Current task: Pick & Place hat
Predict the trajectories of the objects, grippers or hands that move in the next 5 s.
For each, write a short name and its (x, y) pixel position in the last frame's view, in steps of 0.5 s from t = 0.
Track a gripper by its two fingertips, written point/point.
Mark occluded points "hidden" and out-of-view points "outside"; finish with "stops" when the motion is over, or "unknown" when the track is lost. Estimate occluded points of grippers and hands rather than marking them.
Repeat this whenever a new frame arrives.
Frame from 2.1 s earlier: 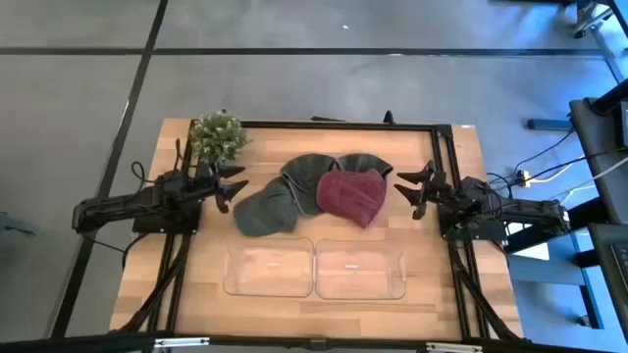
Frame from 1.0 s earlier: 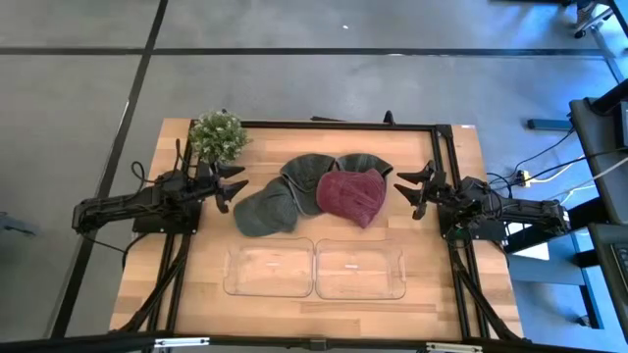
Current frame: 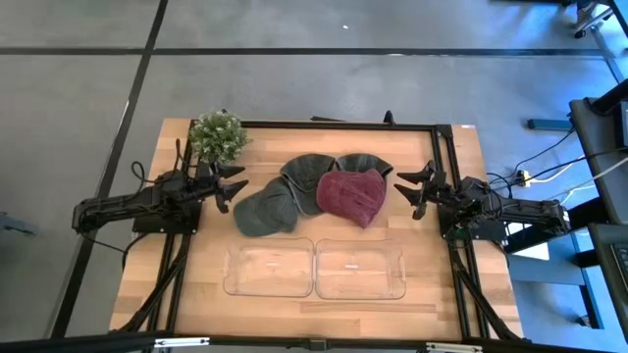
robot's right gripper: (394, 184)/(397, 175) (395, 183)/(396, 176) (397, 176)/(399, 170) (390, 173)/(392, 165) (377, 190)/(382, 184) (376, 198)/(383, 195) (376, 209)/(384, 205) (374, 201)/(377, 199) (374, 200)/(374, 200) (370, 203)/(375, 199) (364, 188)/(377, 182)

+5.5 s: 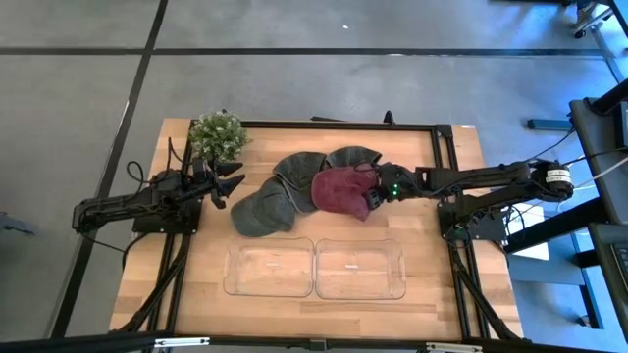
maroon cap: (346, 190) (360, 210) (373, 229) (387, 249) (388, 267) stops
robot's left gripper: (243, 165)/(246, 176) (243, 165)/(246, 176) (243, 164)/(245, 174) (243, 164)/(246, 175) (243, 164)/(246, 175) (243, 164)/(246, 175) (243, 164)/(245, 175) (245, 165)/(247, 176) (267, 194)/(269, 206) (266, 203)/(269, 213) (270, 209)/(270, 210)
robot's right gripper: (363, 195)/(371, 191) (362, 191)/(363, 190) (378, 184)/(379, 183) (398, 239)/(399, 238) (397, 260)/(398, 259) (399, 261)/(400, 259) (397, 261)/(399, 257) (396, 234)/(404, 223) (386, 199)/(396, 187) stops

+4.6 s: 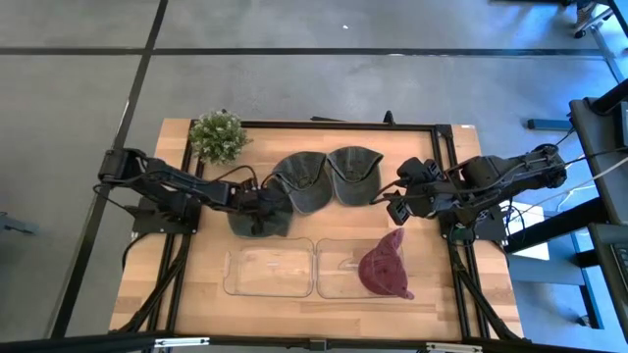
dark green cap: (262, 211) (262, 211) (267, 204) (281, 209) (287, 230) (293, 252) (297, 265) stops
robot's left gripper: (267, 204)/(269, 213) (270, 210)/(270, 210) (276, 195)/(276, 195) (286, 198)/(286, 198) (293, 250)/(293, 250) (299, 260)/(299, 260) (301, 264)/(301, 266) (301, 259)/(302, 266) (299, 250)/(300, 261) (284, 227)/(286, 239) (281, 195)/(281, 207)
robot's right gripper: (385, 195)/(395, 184) (385, 195)/(395, 183) (386, 195)/(395, 183) (385, 195)/(395, 182) (375, 204)/(384, 192) (375, 206)/(384, 194) (376, 214)/(385, 202) (376, 215)/(385, 202) (370, 211)/(378, 199) (364, 185)/(375, 177) (346, 161)/(356, 154)

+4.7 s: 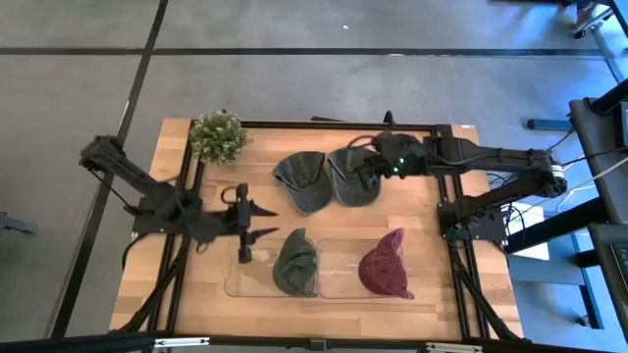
dark gray cap: (355, 176) (355, 176) (355, 176) (357, 171) (359, 167) (351, 180) (341, 198) (341, 247) (327, 244) (320, 242) (319, 239)
robot's left gripper: (278, 214)/(279, 227) (279, 176)/(280, 186) (277, 155)/(280, 165) (276, 153)/(280, 162) (276, 153)/(280, 162) (279, 161)/(281, 170) (295, 200)/(292, 210) (302, 216)/(297, 227) stops
robot's right gripper: (353, 169)/(363, 161) (344, 160)/(355, 153) (348, 161)/(359, 155) (351, 168)/(356, 165) (357, 159)/(358, 159) (345, 144)/(346, 144) (337, 186)/(337, 185) (328, 237)/(327, 235) (316, 243)/(316, 242) (315, 242)/(315, 241) (314, 237)/(313, 236)

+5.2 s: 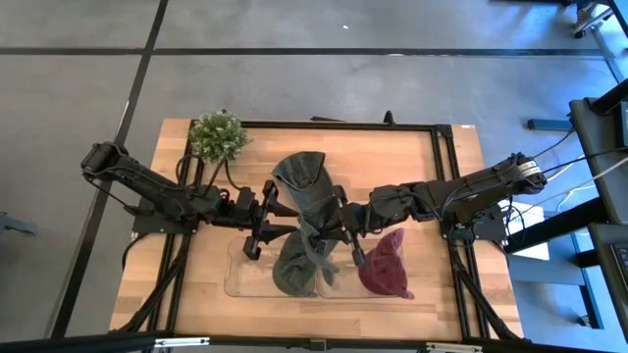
dark gray cap: (319, 237) (318, 237) (314, 237) (313, 237) (310, 238) (294, 244) (282, 253) (280, 269) (279, 267) (279, 264) (281, 260)
robot's left gripper: (300, 216)/(297, 229) (301, 212)/(297, 231) (301, 214)/(296, 234) (300, 218)/(297, 229) (299, 221)/(298, 226) (281, 214)/(280, 219) (269, 233)/(269, 238) (275, 251)/(275, 255) (282, 241)/(281, 246) (285, 234)/(284, 239) (283, 230)/(282, 235)
robot's right gripper: (314, 236)/(313, 235) (312, 236)/(312, 235) (308, 236)/(308, 235) (308, 236)/(308, 235) (309, 235)/(308, 232) (344, 227)/(340, 209) (346, 225)/(344, 207) (337, 226)/(336, 210) stops

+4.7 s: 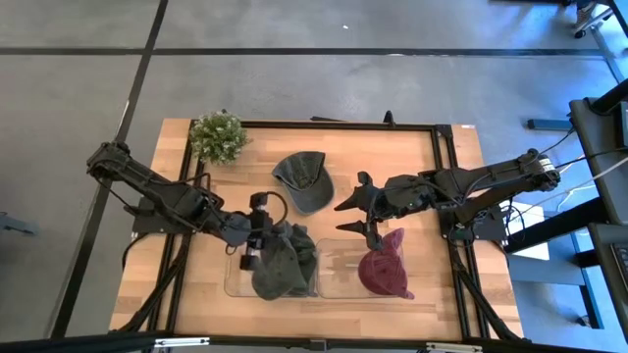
robot's left gripper: (283, 233)/(283, 238) (285, 234)/(284, 238) (286, 259)/(284, 263) (290, 254)/(288, 260) (294, 242)/(290, 256) (286, 207)/(285, 223) (285, 171)/(287, 183) (287, 160)/(290, 171) stops
robot's right gripper: (337, 227)/(336, 210) (337, 227)/(336, 210) (337, 227)/(336, 210) (337, 227)/(336, 210) (337, 227)/(336, 210) (335, 202)/(339, 188) (331, 186)/(339, 178) (326, 188)/(334, 183) (326, 187)/(334, 182) (323, 190)/(326, 188) (322, 170)/(323, 169)

